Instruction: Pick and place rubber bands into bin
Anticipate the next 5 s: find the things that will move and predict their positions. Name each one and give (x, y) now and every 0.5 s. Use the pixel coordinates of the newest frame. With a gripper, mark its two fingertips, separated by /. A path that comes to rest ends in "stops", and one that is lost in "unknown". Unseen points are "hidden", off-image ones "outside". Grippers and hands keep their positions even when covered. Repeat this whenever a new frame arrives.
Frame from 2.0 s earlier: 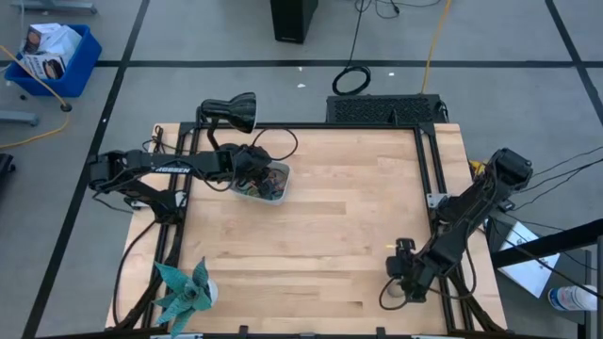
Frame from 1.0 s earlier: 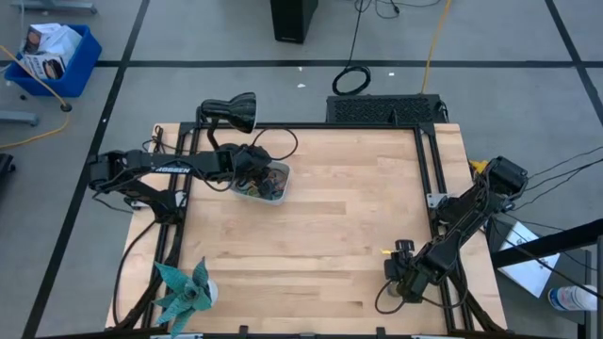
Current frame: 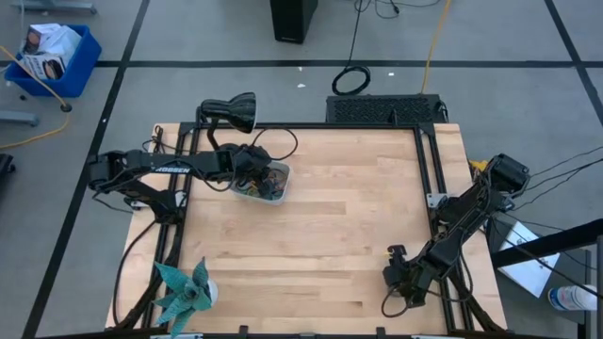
blue rubber band: hidden hidden hidden (371, 246) (358, 207) (342, 208) (327, 209) (320, 206) (316, 203) (312, 200) (312, 200)
robot's left gripper: (270, 168)/(271, 170) (270, 168)/(271, 171) (270, 168)/(271, 170) (272, 167)/(273, 169) (272, 167)/(274, 169) (291, 177)/(291, 179) (300, 193)/(299, 196) (300, 201)/(299, 204) (301, 196)/(300, 208) (303, 194)/(302, 207) (314, 200)/(313, 210)
robot's right gripper: (394, 291)/(390, 278) (395, 284)/(392, 278) (387, 278)/(387, 277) (362, 244)/(362, 244) (354, 189)/(354, 189) (333, 182)/(333, 182) (316, 196)/(316, 196) (314, 196)/(314, 196) (314, 196)/(314, 196) (312, 188)/(312, 188) (312, 186)/(312, 186)

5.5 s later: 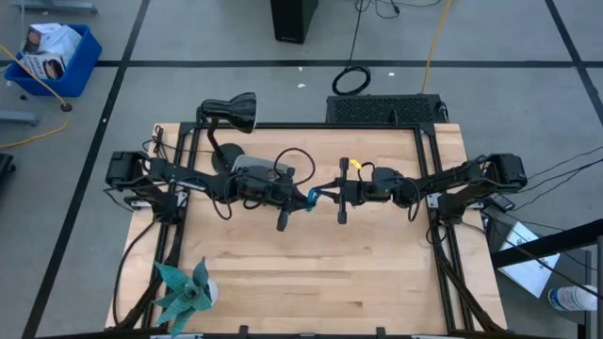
blue rubber band: (313, 199) (314, 199) (313, 199) (311, 203) (305, 200) (282, 185) (266, 179) (266, 183) stops
robot's left gripper: (316, 204)/(316, 205) (315, 204)/(315, 204) (315, 204)/(315, 205) (315, 204)/(315, 205) (311, 200)/(311, 201) (294, 180)/(294, 180) (269, 165)/(269, 165) (272, 169)/(272, 170) (273, 178)/(273, 178) (272, 178)/(274, 181) (267, 179)/(269, 182)
robot's right gripper: (312, 187)/(312, 187) (312, 188)/(312, 188) (312, 188)/(312, 187) (312, 195)/(312, 185) (318, 201)/(318, 188) (332, 203)/(331, 191) stops

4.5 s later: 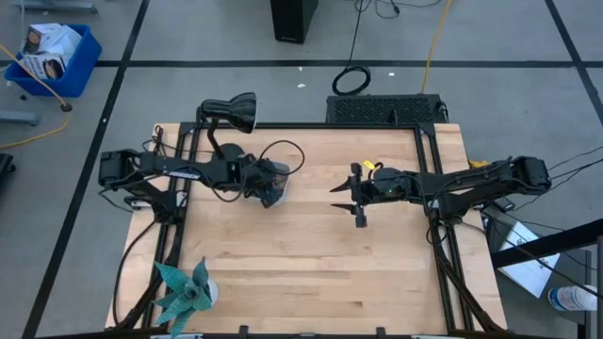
robot's left gripper: (272, 178)/(274, 181) (267, 179)/(269, 182) (268, 176)/(270, 178) (267, 171)/(271, 176) (250, 161)/(254, 167) (233, 166)/(236, 171) (222, 165)/(225, 171) (225, 166)/(228, 172) (229, 168)/(232, 173) stops
robot's right gripper: (331, 202)/(330, 190) (331, 202)/(330, 190) (331, 203)/(330, 191) (335, 201)/(334, 189) (366, 197)/(366, 185) (380, 196)/(380, 184) (387, 195)/(387, 184) (382, 197)/(382, 185) stops

